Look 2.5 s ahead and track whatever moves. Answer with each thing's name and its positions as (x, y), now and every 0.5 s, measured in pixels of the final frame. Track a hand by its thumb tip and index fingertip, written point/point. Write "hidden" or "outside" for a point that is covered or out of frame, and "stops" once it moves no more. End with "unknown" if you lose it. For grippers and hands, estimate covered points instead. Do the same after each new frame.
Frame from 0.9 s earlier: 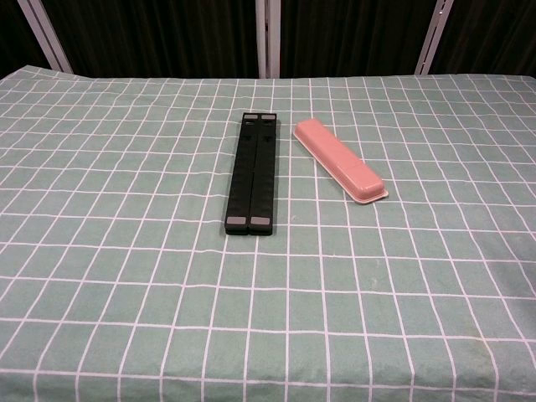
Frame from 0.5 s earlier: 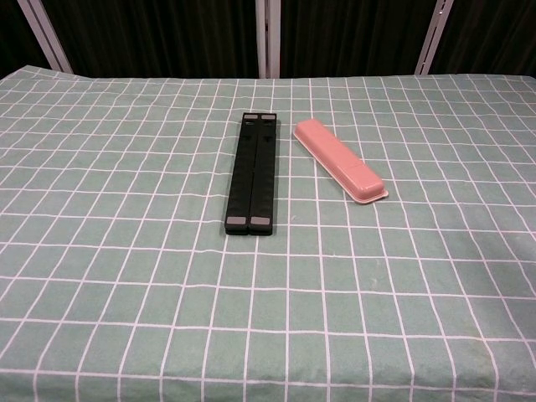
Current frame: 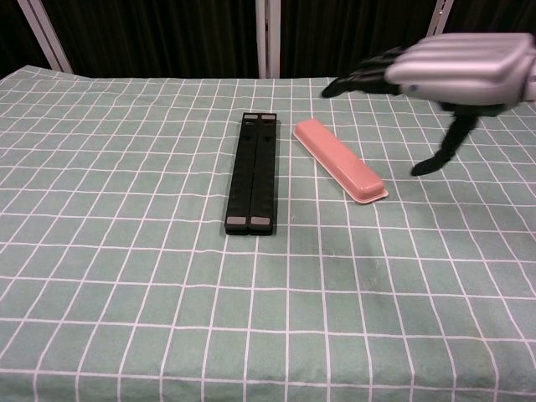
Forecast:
black folded laptop stand: (254, 172) (254, 172) (252, 171) (242, 161) (226, 106) (199, 12)
right robot hand: (413, 173)/(323, 95) (293, 195)/(199, 166) (274, 196)/(199, 176) (260, 190)/(205, 178) (242, 147)/(190, 126) (219, 64)/(167, 17)

